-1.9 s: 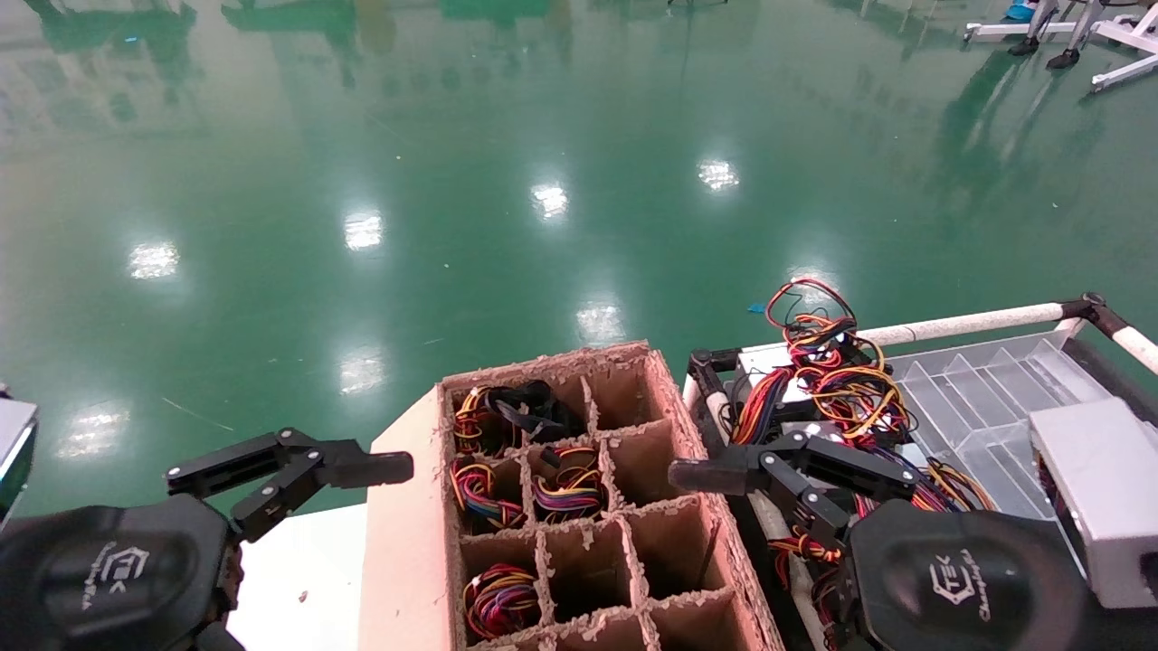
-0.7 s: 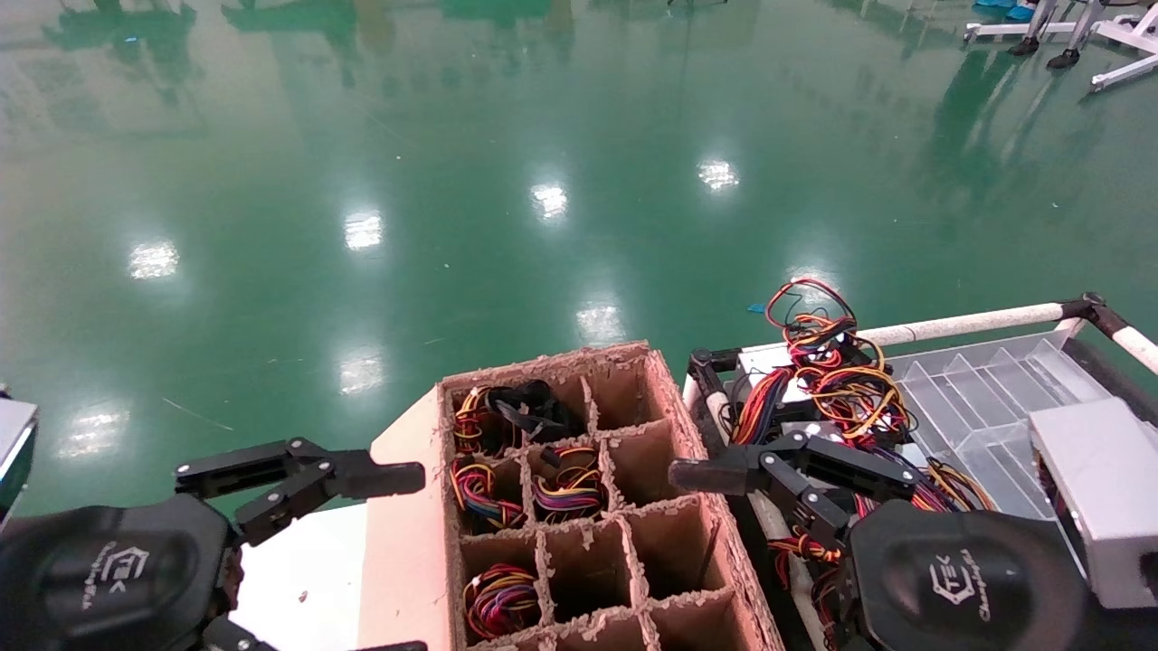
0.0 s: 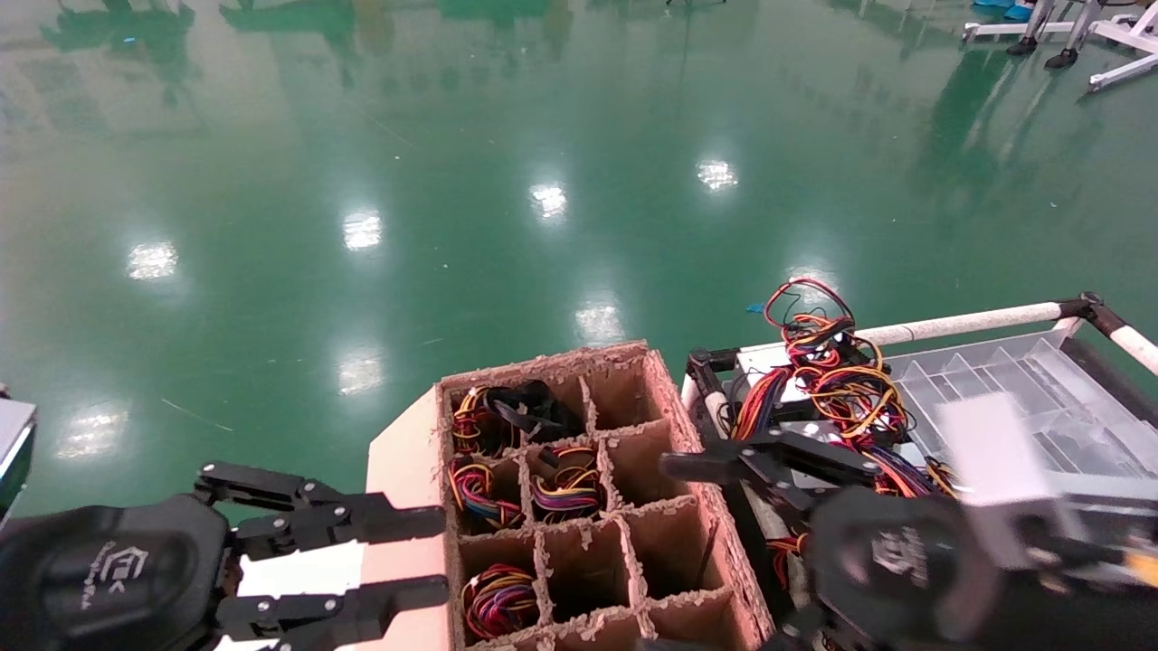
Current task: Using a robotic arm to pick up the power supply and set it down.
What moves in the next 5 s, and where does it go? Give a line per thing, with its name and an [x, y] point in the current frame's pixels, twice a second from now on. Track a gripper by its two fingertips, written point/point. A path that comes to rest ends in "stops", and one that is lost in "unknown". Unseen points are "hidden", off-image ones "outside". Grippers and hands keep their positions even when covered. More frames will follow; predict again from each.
grey power supply with coloured cables: [570, 499] [570, 499] [570, 499] [570, 499] [570, 499] [570, 499] [574, 474] [581, 426] [650, 362] [854, 302] [1067, 373]
robot's left gripper: [440, 591]/[439, 510] [445, 558]/[445, 538] [446, 553]/[446, 543] [446, 554]/[446, 542] [444, 574]/[443, 524] [430, 621]/[430, 489] outside/[415, 468] outside/[410, 463] stops
robot's right gripper: [657, 633]/[667, 494] [611, 571]/[627, 472] [595, 547]/[607, 462] [576, 524]/[587, 448] [573, 519]/[580, 465] [578, 511]/[581, 489] [577, 486]/[578, 480] [575, 397]/[576, 392] [670, 262]/[671, 257] [911, 188]/[913, 182] outside

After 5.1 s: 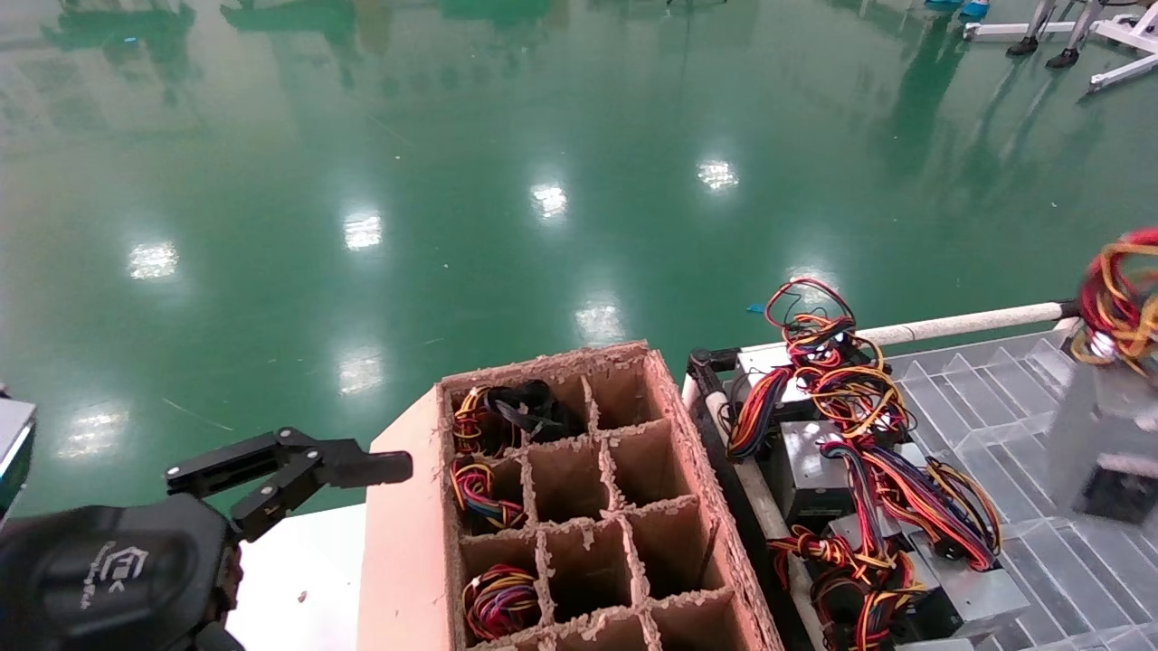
grey power supply with coloured cables: [1122, 398] [1140, 524] [1140, 597] [1102, 631] [1064, 633] [1093, 633] [1124, 632] [1134, 634] [1111, 638] [1074, 641] [1037, 644]

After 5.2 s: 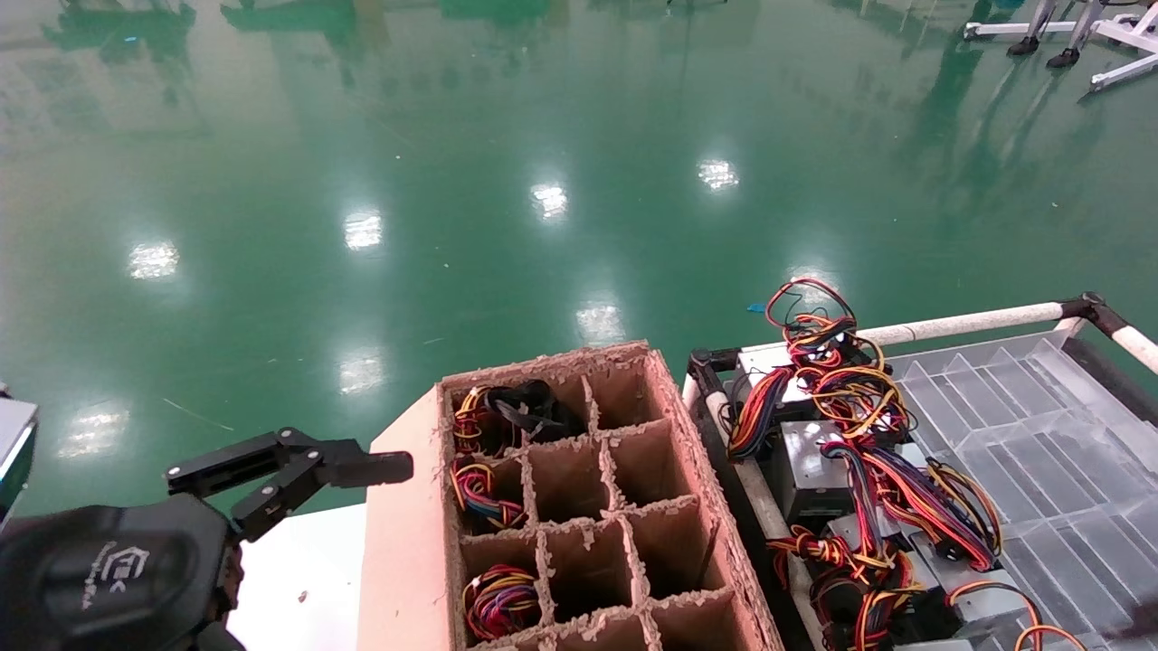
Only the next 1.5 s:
robot's right gripper: outside [1020, 630]/[987, 517] outside/[850, 512] outside/[755, 526]

